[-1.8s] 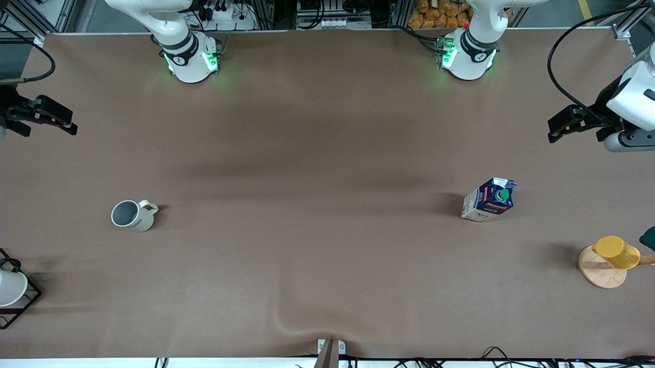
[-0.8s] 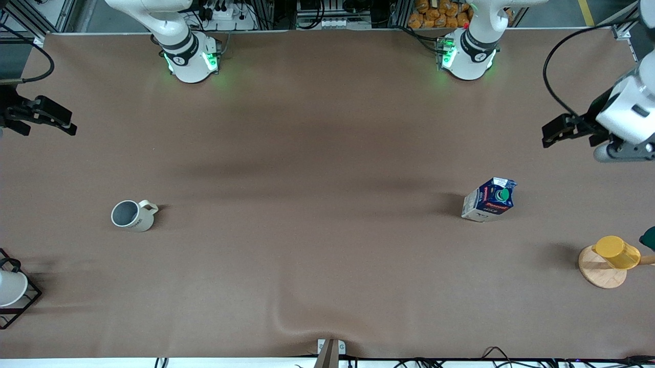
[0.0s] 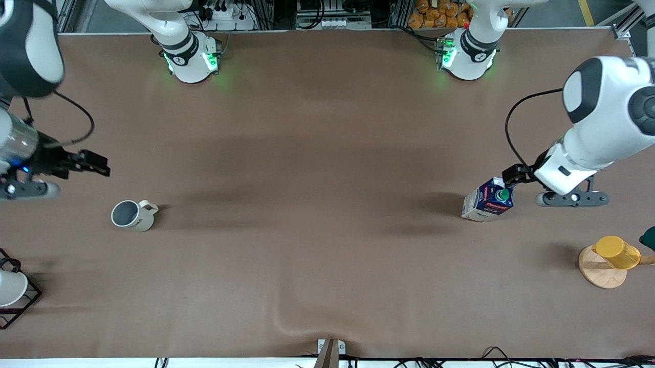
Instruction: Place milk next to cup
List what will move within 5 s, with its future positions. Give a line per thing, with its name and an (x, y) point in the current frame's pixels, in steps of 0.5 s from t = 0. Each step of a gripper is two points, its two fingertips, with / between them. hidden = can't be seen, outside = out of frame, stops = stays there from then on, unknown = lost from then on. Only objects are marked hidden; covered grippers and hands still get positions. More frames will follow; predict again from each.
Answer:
grey mug: (133, 215) (133, 215) (133, 215) (134, 215) (136, 218) (137, 227) (178, 239) (256, 229) (296, 222) (314, 218) (331, 215)
blue and white milk carton: (488, 200) (488, 200) (488, 200) (489, 202) (491, 206) (496, 208) (497, 205) (488, 202) (481, 201) (477, 199) (471, 198)
robot's left gripper: (507, 185)/(542, 185) (493, 190)/(526, 193) (488, 191)/(519, 194) (489, 194)/(510, 196) (495, 199)/(510, 201) (502, 199)/(518, 201) (505, 196)/(522, 197) (492, 193)/(509, 193) (487, 192)/(504, 192) (485, 191)/(502, 192) (476, 190)/(493, 190)
robot's right gripper: (70, 176)/(108, 174) (101, 208)/(133, 206) (113, 219)/(142, 217) (122, 217)/(149, 215) (136, 217)/(146, 216) (139, 224)/(140, 224) (176, 236)/(177, 235) (265, 217)/(266, 216) (312, 205)/(313, 204) (326, 205)/(328, 201) (325, 213)/(335, 190)

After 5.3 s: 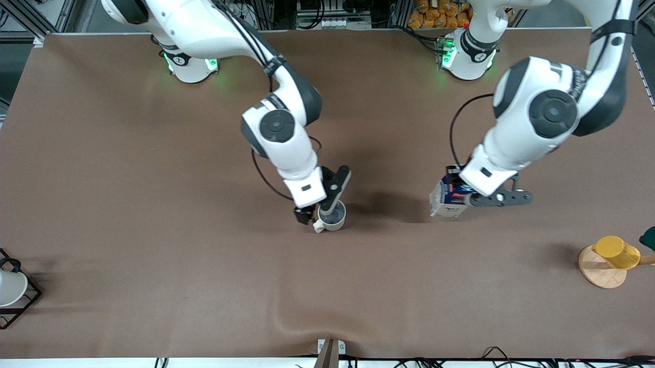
blue and white milk carton: (451, 194) (427, 189) (393, 186) (362, 175) (346, 178) (340, 180) stops
robot's left gripper: (454, 184)/(471, 183) (428, 178)/(445, 177) (390, 175)/(406, 175) (349, 163)/(365, 163) (339, 169)/(354, 169) (330, 172)/(345, 172) (328, 174)/(343, 174) (320, 178)/(348, 177) (340, 171)/(375, 168) (455, 174)/(495, 166) (510, 154)/(551, 148)
robot's right gripper: (313, 220)/(327, 193) (233, 237)/(257, 212) (159, 224)/(189, 203) (96, 188)/(133, 175) (73, 151)/(112, 146) (58, 138)/(97, 137) (36, 132)/(76, 133) (33, 132)/(74, 133) (35, 138)/(75, 139) stops

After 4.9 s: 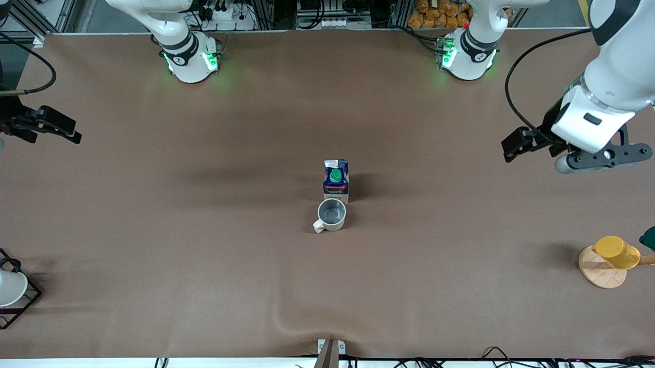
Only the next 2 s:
robot's left gripper: (508, 159)/(549, 154) (509, 143)/(551, 138) (517, 133)/(559, 129) (522, 121)/(565, 117) (536, 125)/(579, 122)

